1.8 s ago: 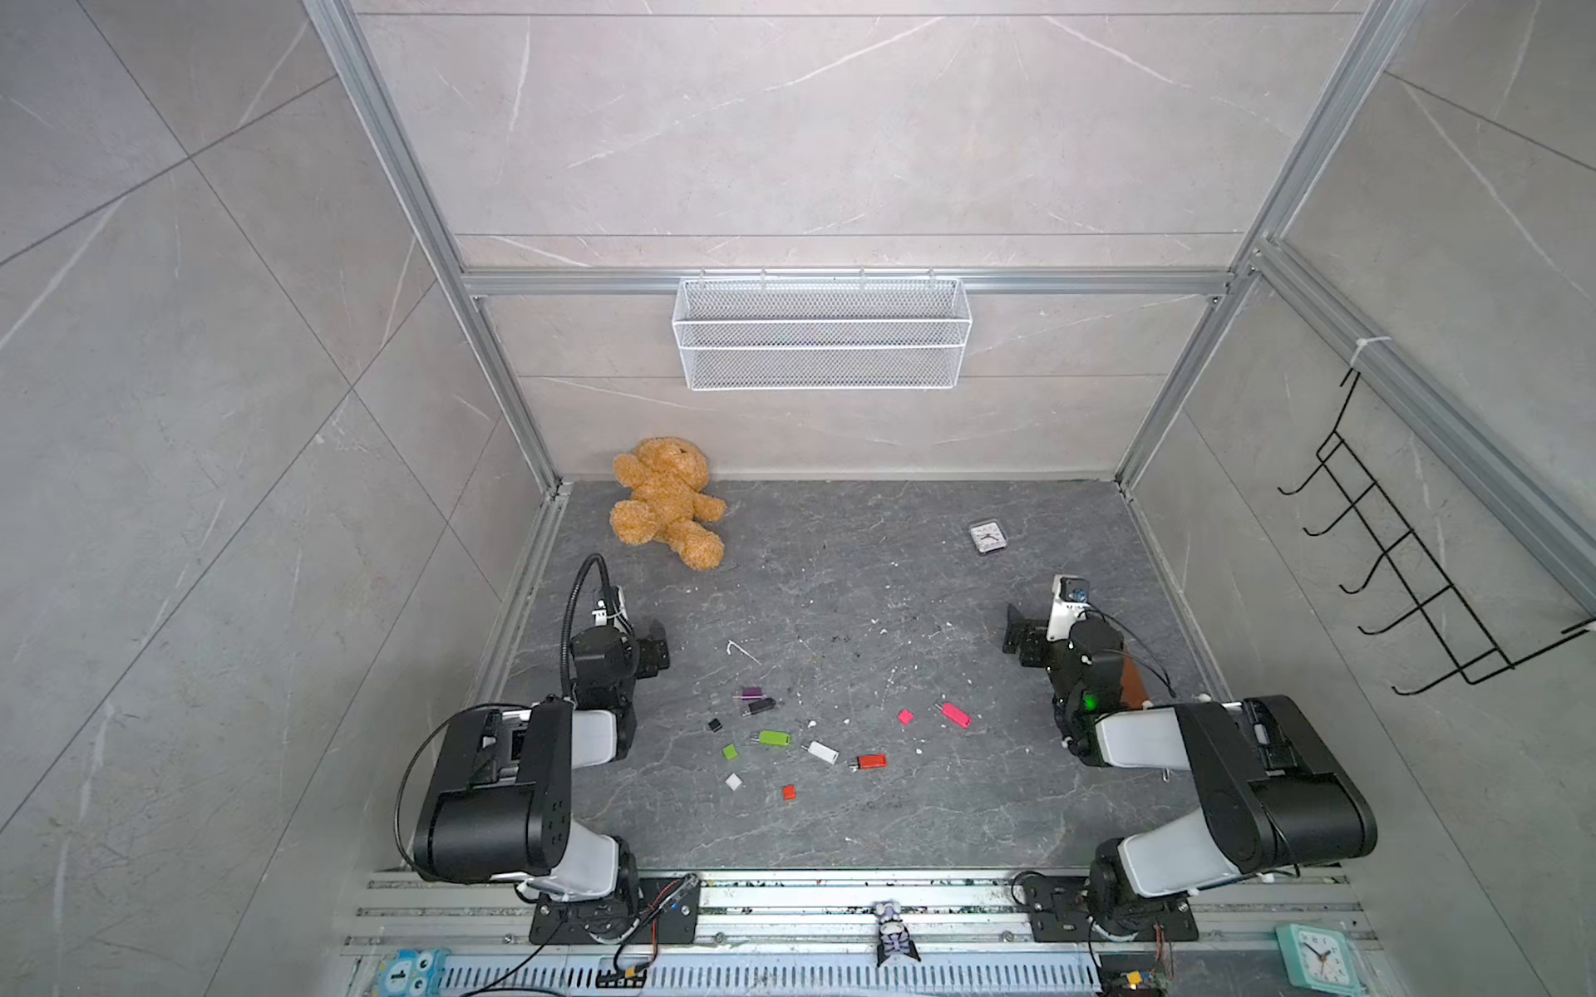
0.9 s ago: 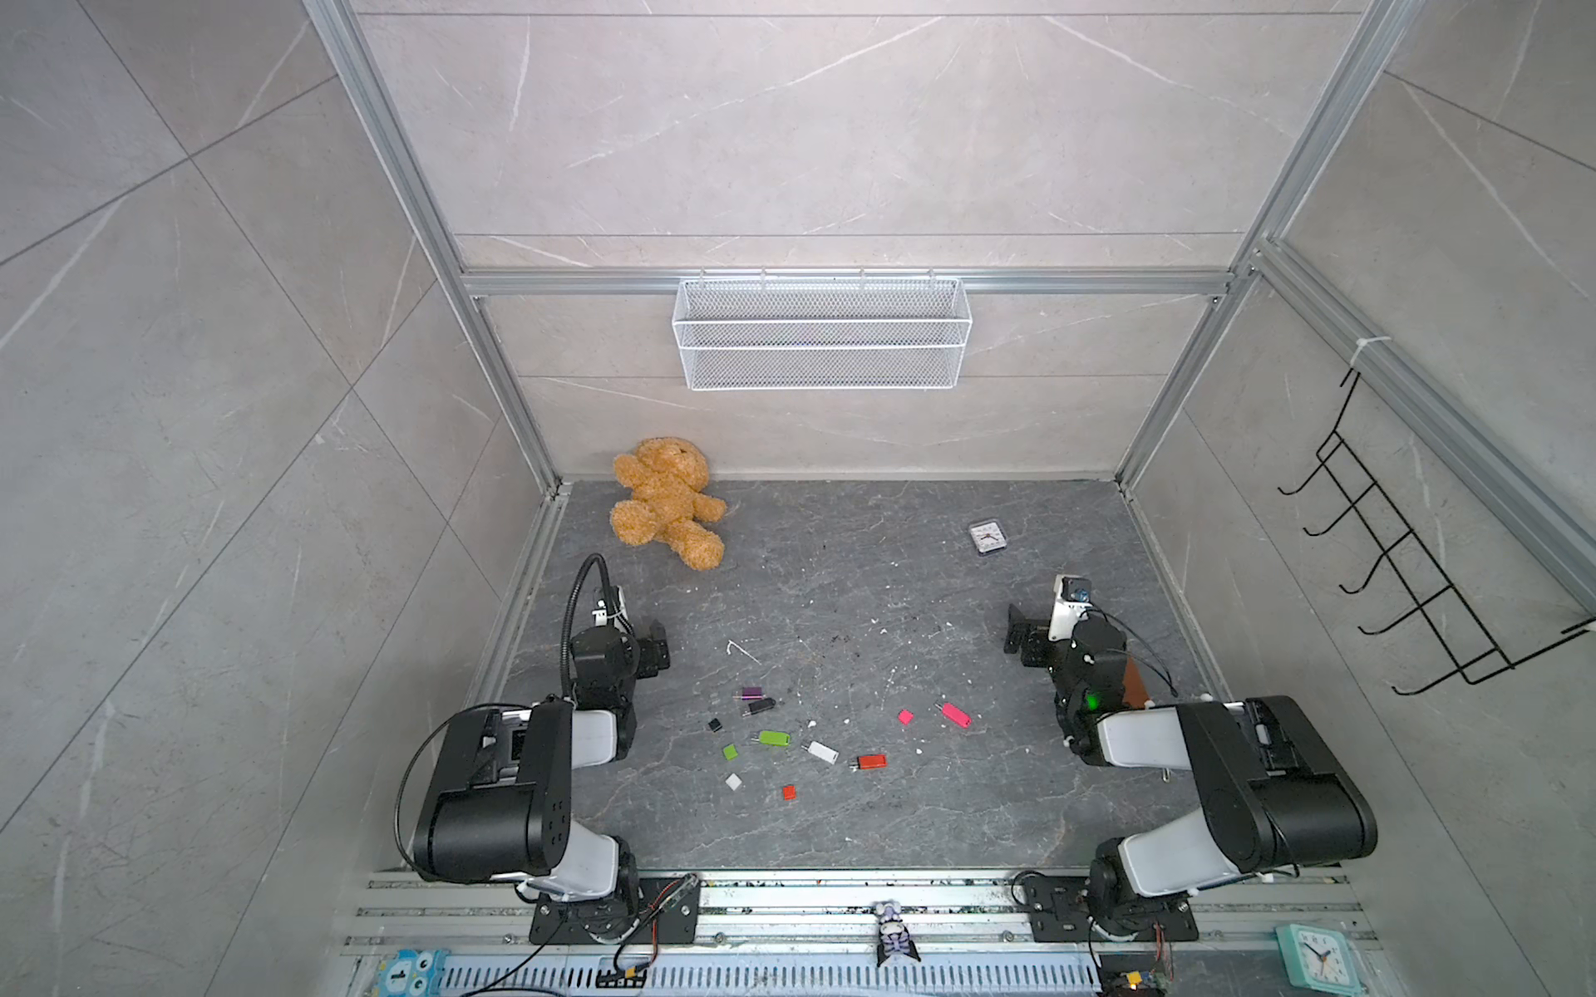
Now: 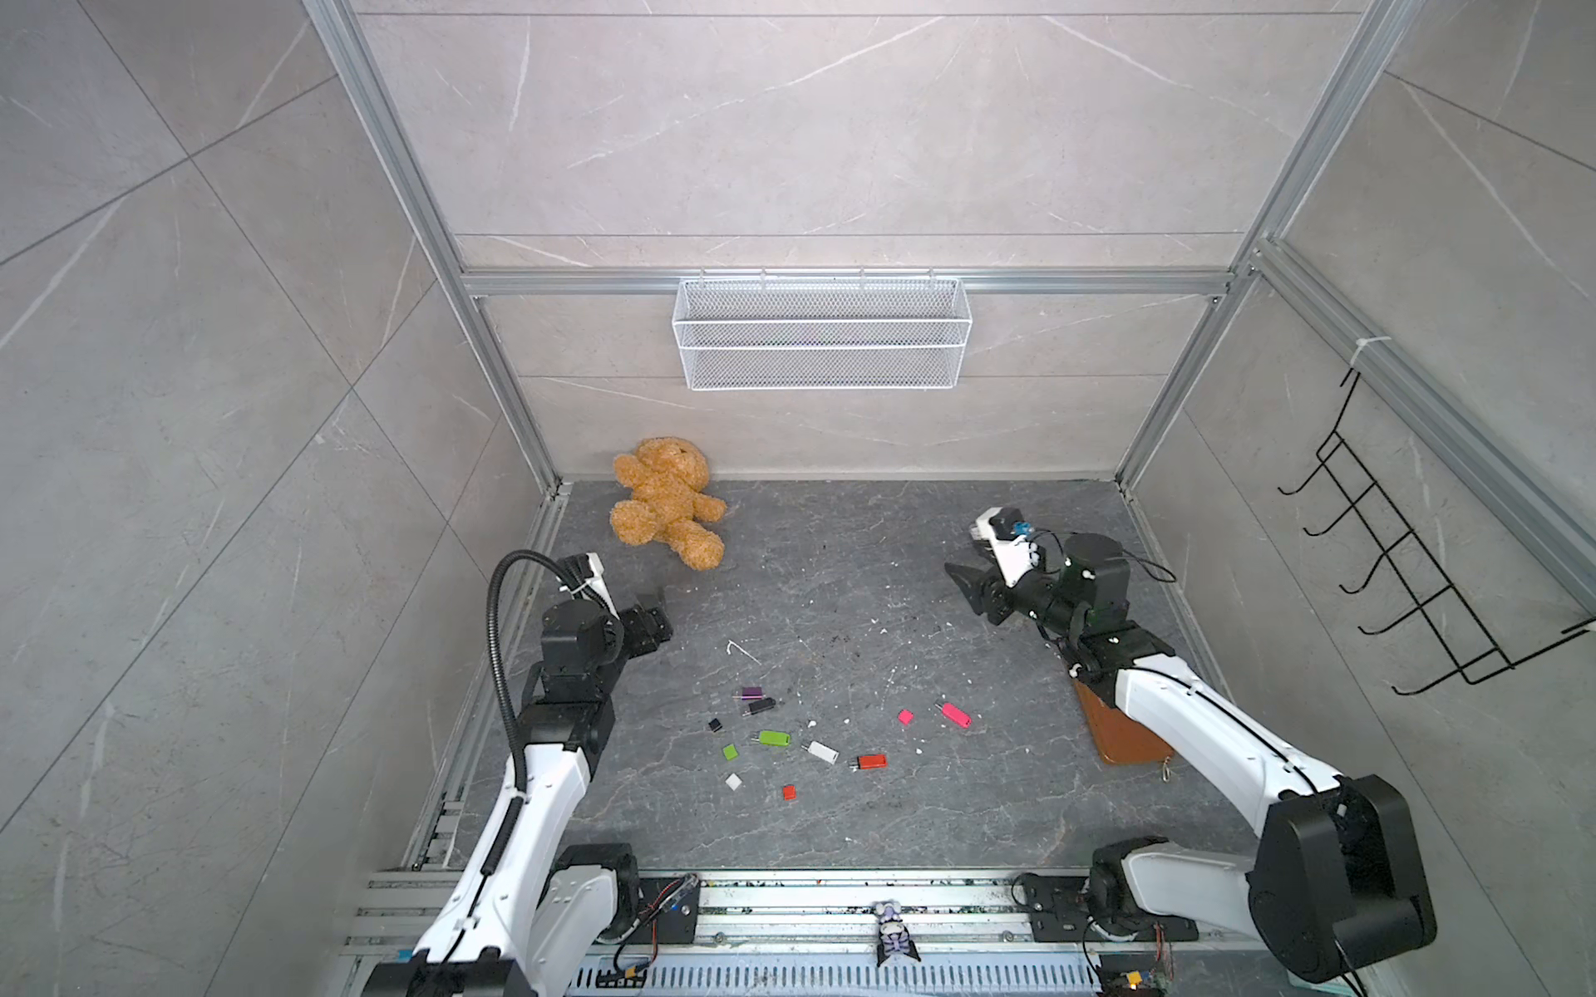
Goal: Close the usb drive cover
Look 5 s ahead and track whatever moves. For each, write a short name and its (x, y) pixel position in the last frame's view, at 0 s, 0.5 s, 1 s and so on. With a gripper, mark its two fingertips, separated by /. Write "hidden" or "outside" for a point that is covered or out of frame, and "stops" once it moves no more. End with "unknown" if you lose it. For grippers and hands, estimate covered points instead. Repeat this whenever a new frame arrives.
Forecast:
red USB cap: (788, 793) (788, 793) (788, 793) (788, 793) (788, 793) (788, 793) (788, 793) (788, 792) (786, 791) (781, 766) (774, 744)
robot's left gripper: (614, 602)/(664, 588) (653, 656)/(700, 637) (644, 659)/(694, 634) (638, 660)/(688, 632) (632, 665)/(682, 634) (633, 665)/(683, 635) (633, 665)/(683, 635) (632, 666)/(683, 636) (638, 668)/(687, 638) (679, 703)/(715, 673) (730, 727)/(744, 710)
robot's right gripper: (947, 567)/(973, 545) (857, 689)/(861, 658) (828, 788)/(823, 760) (802, 791)/(796, 770) (800, 805)/(795, 787) (800, 801)/(796, 782) (797, 800)/(792, 781) (792, 798)/(789, 784) (788, 796)/(785, 785) (783, 775)/(782, 764) (779, 747)/(779, 737)

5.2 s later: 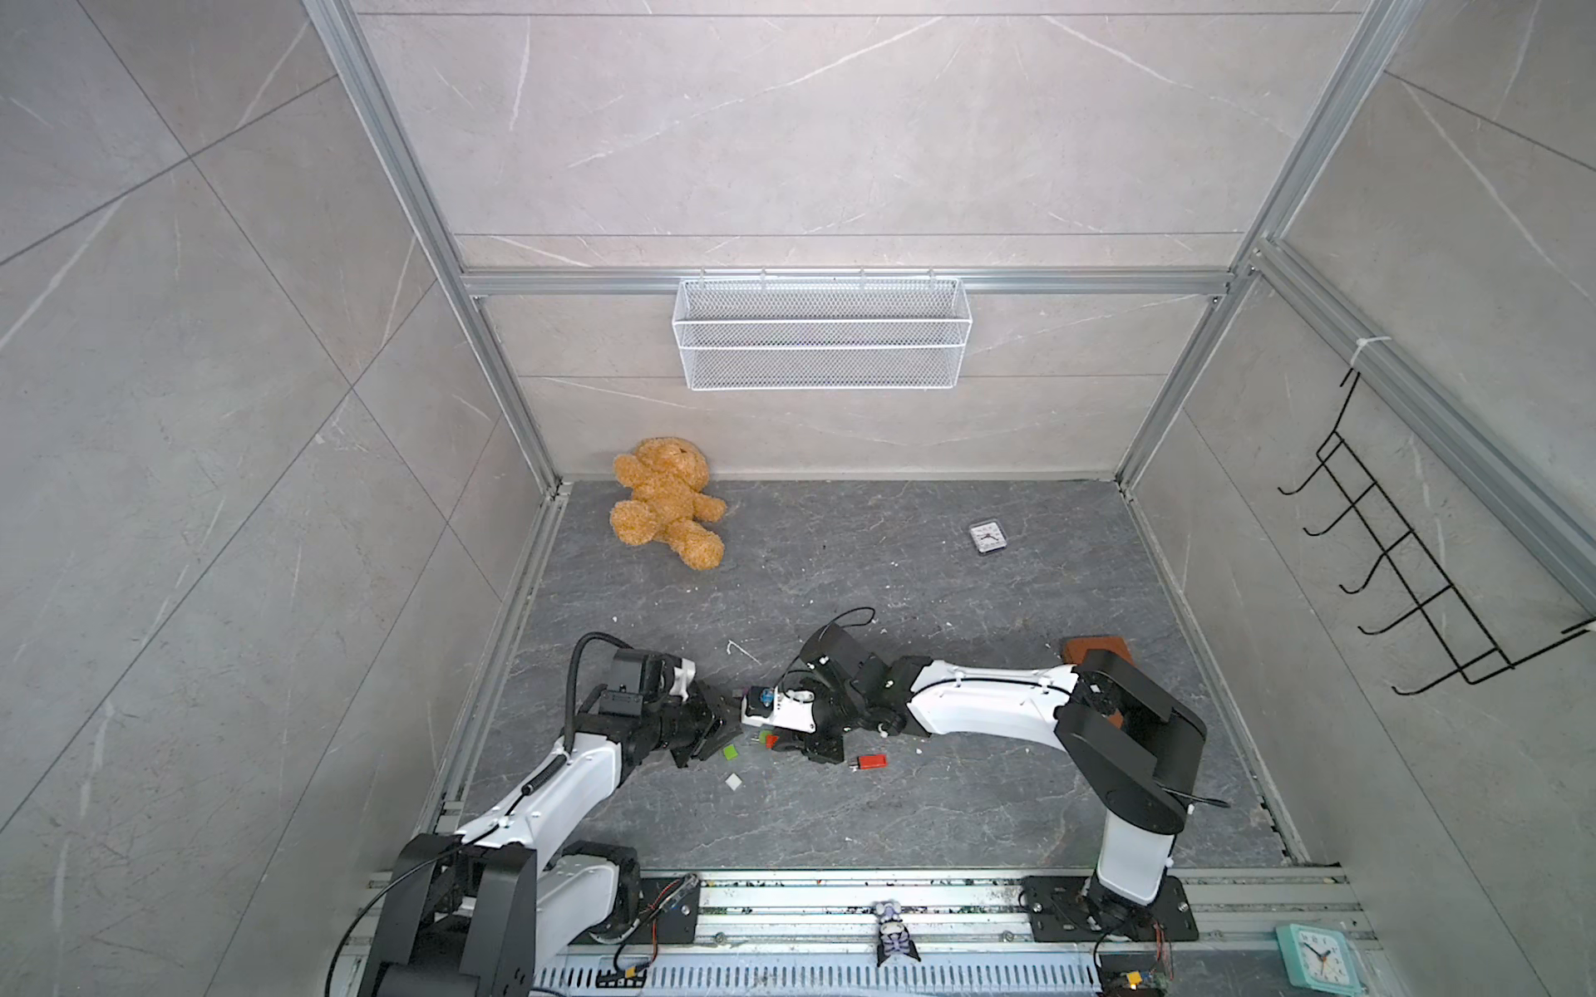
robot's right gripper: (776, 747)/(776, 737) (774, 738)/(774, 728) (774, 735)/(774, 725) (774, 733)/(775, 723) (777, 734)/(777, 717) (827, 737)/(825, 717) (859, 759)/(855, 737) (875, 771)/(871, 749) stops

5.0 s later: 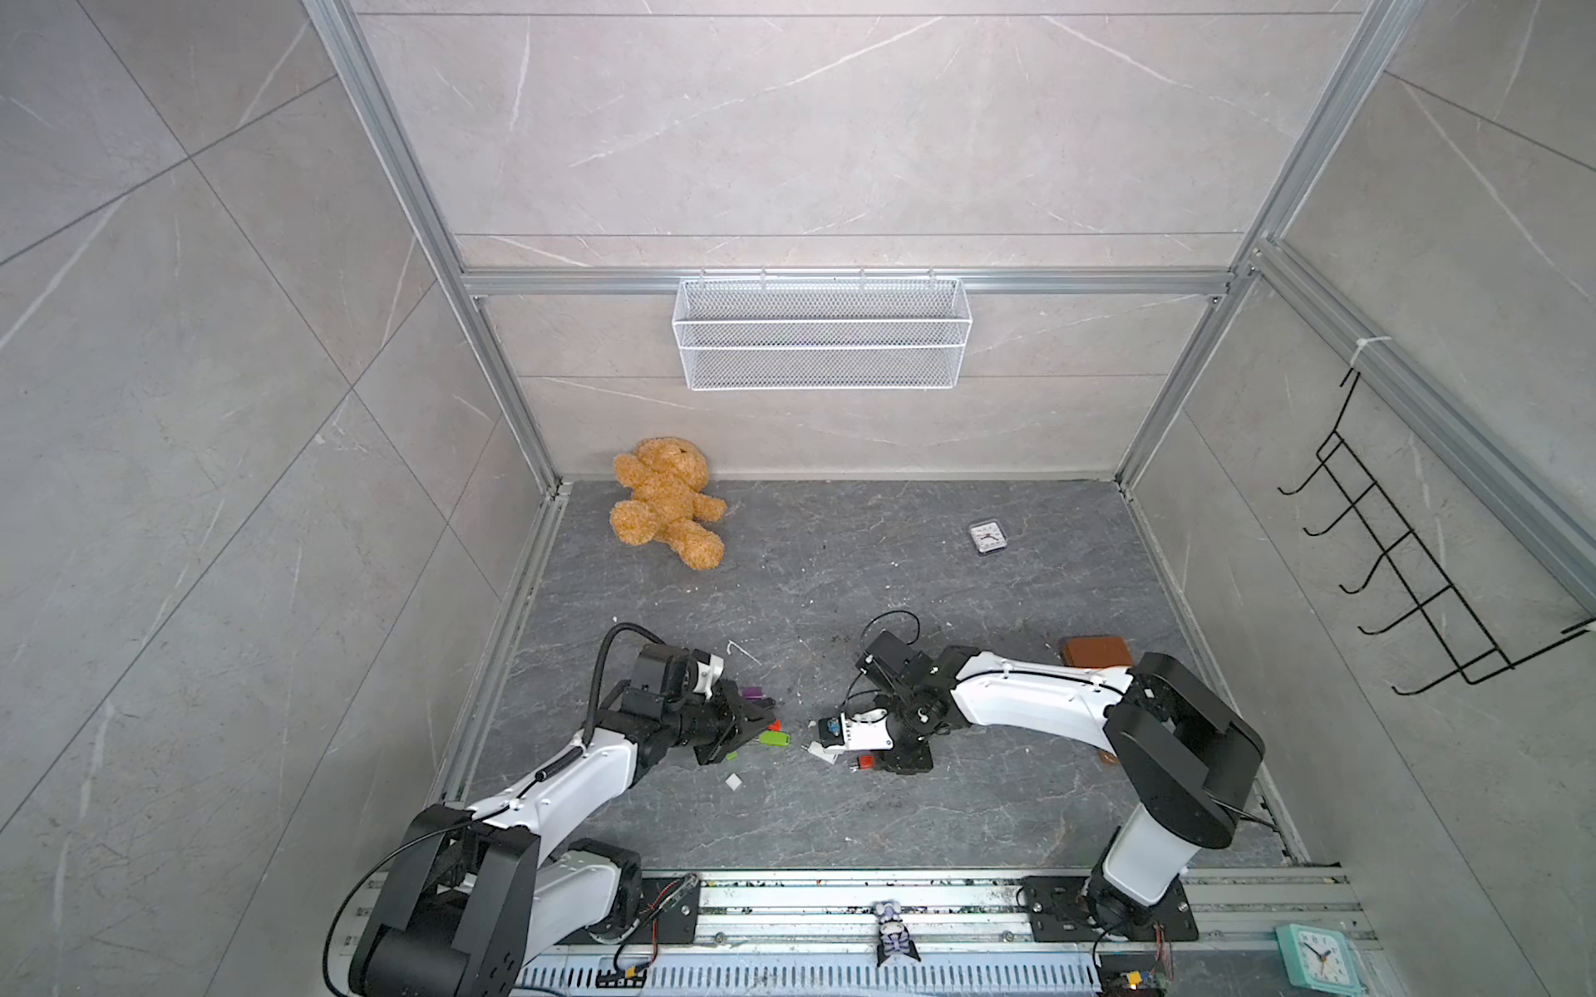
red USB cap: (775, 728) (775, 728) (782, 728) (796, 728) (806, 725) (808, 725) (810, 723) (811, 720) stops
red USB drive: (870, 763) (869, 763) (857, 754) (835, 738) (830, 735) (830, 733) (830, 729) (829, 726) (828, 723) stops
robot's left gripper: (773, 721)/(775, 719) (774, 721)/(775, 719) (775, 722)/(777, 720) (794, 721)/(795, 719) (804, 718)/(805, 716) (806, 720)/(807, 718) (808, 722)/(809, 720) (810, 717)/(811, 715) stops
robot's right gripper: (879, 768)/(876, 752) (877, 774)/(874, 754) (871, 768)/(869, 757) (838, 743)/(838, 733) (832, 742)/(832, 731) (834, 739)/(834, 729) (835, 738)/(836, 728) (832, 734)/(832, 723) (829, 730)/(830, 719) stops

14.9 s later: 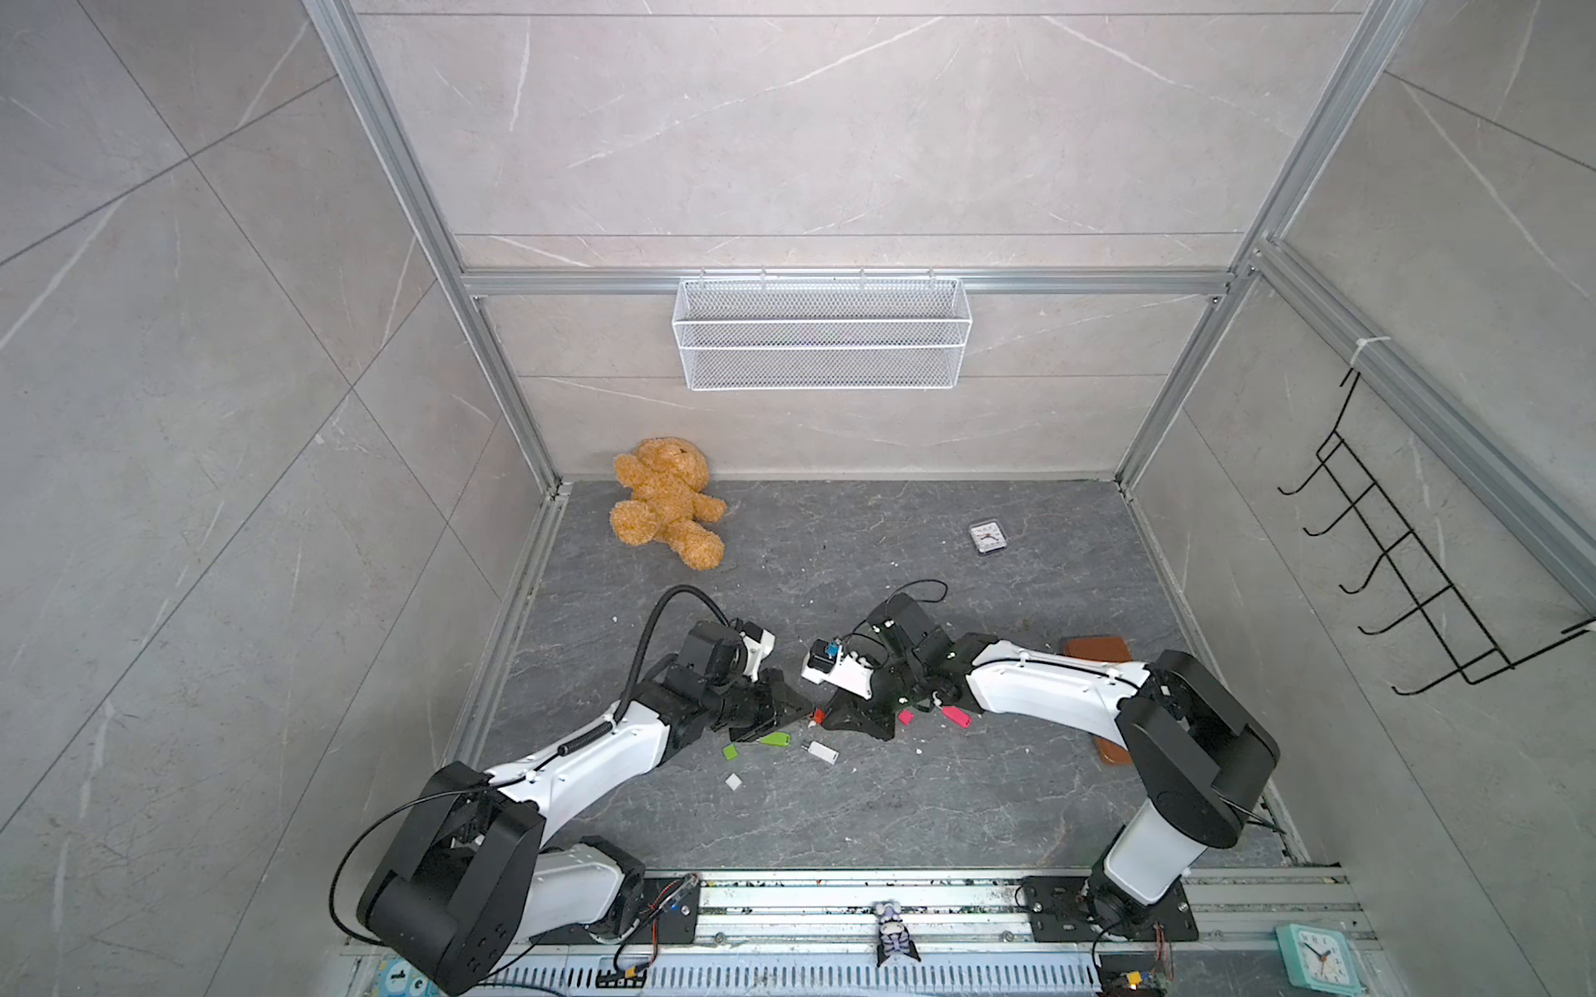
red USB cap: (813, 713) (813, 708) (813, 704) (819, 711) (845, 744) (853, 750) stops
red USB drive: (821, 718) (821, 712) (821, 707) (826, 713) (848, 734) stops
robot's right gripper: (822, 724)/(823, 715) (819, 715)/(821, 707) (819, 712)/(821, 704) (818, 712)/(820, 704) (798, 661)/(798, 656) (819, 668)/(820, 659) (850, 703)/(848, 684) (833, 724)/(832, 705) (843, 726)/(844, 706) (876, 735)/(877, 715) (847, 717)/(851, 696)

